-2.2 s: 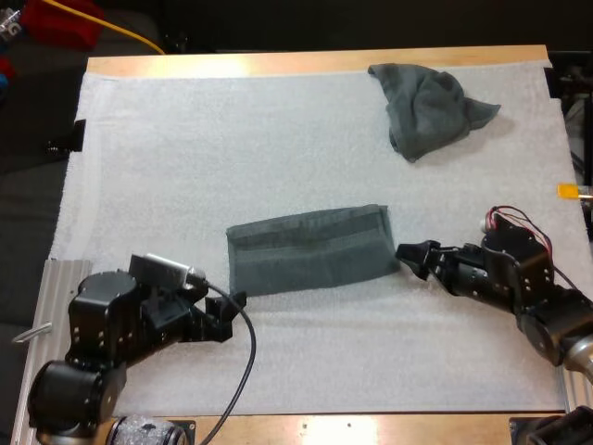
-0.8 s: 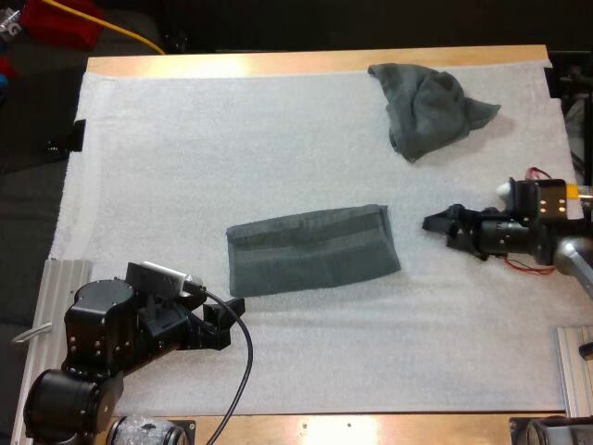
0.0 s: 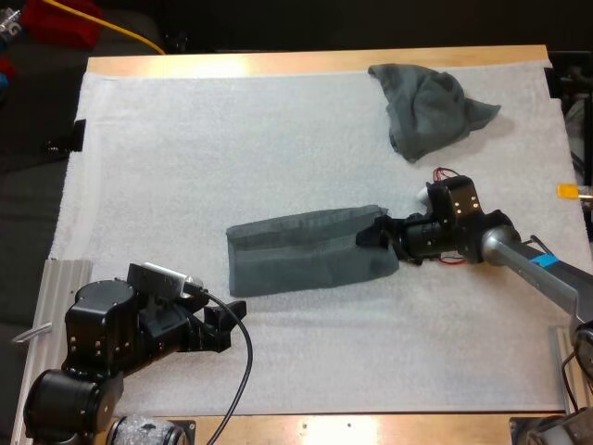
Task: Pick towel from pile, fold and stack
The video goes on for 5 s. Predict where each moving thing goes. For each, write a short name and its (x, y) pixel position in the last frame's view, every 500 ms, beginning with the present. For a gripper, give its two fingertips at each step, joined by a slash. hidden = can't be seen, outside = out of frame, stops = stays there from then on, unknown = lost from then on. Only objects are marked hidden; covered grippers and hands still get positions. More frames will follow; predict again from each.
folded dark gray towel: (312, 251) (323, 255) (377, 261) (386, 263) (378, 264) (369, 266) stops
robot's right gripper: (362, 246)/(387, 248) (392, 257)/(393, 257) (451, 266)/(453, 266) (470, 259)/(472, 259) (403, 266)/(405, 266) (371, 271)/(372, 271) (360, 272)/(368, 273) (325, 270)/(348, 271) (313, 286)/(337, 284) (334, 266)/(362, 260) (365, 283)/(404, 266)

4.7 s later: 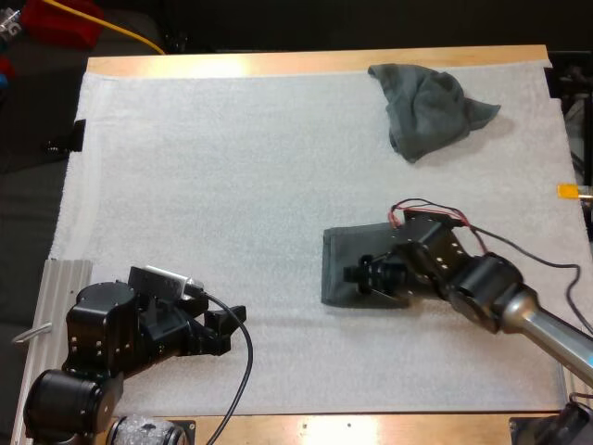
robot's left gripper: (210, 304)/(242, 306) (210, 304)/(242, 306) (210, 304)/(242, 306) (217, 296)/(249, 296) (244, 280)/(273, 274) (279, 270)/(308, 262) (294, 268)/(324, 257) (300, 268)/(329, 255) (309, 271)/(339, 256) (341, 289)/(372, 277) (359, 288)/(371, 284)
robot's right gripper: (350, 274)/(382, 263) (376, 286)/(416, 266) (403, 291)/(444, 269) (401, 283)/(442, 261) (401, 283)/(442, 261) (401, 283)/(442, 261) (401, 282)/(442, 261) (401, 282)/(442, 261) (401, 282)/(442, 262) (403, 288)/(445, 267) (403, 288)/(445, 267)

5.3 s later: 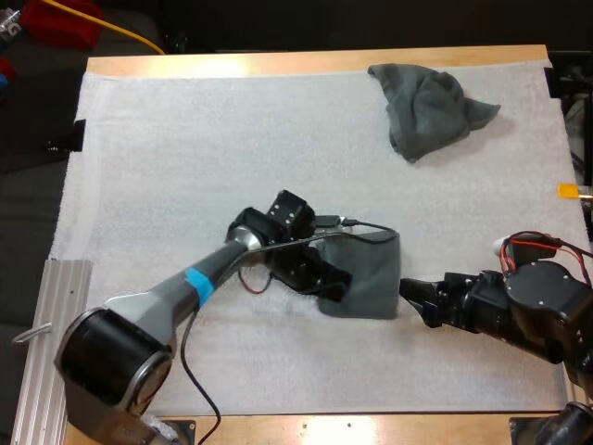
folded dark gray towel: (357, 273) (274, 245) (209, 232) (185, 237) (173, 242) (168, 244) stops
robot's left gripper: (341, 292)/(343, 291) (264, 254)/(266, 254) (205, 238)/(207, 238) (178, 239)/(180, 239) (144, 245)/(161, 246) (111, 241)/(154, 243) (154, 252)/(194, 249) (155, 238)/(195, 234) (143, 209)/(186, 205) (153, 211)/(199, 213) (171, 232)/(218, 241)
robot's right gripper: (403, 288)/(445, 267) (396, 285)/(436, 264) (392, 286)/(432, 265) (391, 287)/(431, 266) (391, 288)/(429, 267) (391, 288)/(429, 267) (391, 288)/(429, 267) (391, 288)/(429, 267) (391, 289)/(429, 266) (392, 289)/(431, 263) (407, 272)/(450, 248)

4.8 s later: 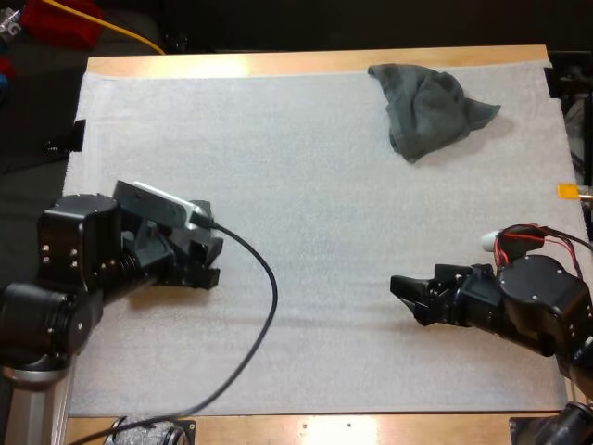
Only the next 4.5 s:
robot's left gripper: (173, 229)/(219, 237) (170, 232)/(217, 241) (129, 230)/(180, 233) (94, 274)/(151, 280) (65, 357)/(129, 368) (59, 441)/outside (72, 431)/(134, 443) (99, 376)/(155, 385) (133, 332)/(182, 339) (136, 332)/(184, 340)
robot's right gripper: (395, 284)/(436, 259) (464, 235)/(515, 216) (530, 233)/(590, 217) (546, 253)/outside (573, 309)/outside (584, 365)/outside (572, 359)/outside (548, 326)/outside (529, 320)/(591, 303) (524, 320)/(584, 304)

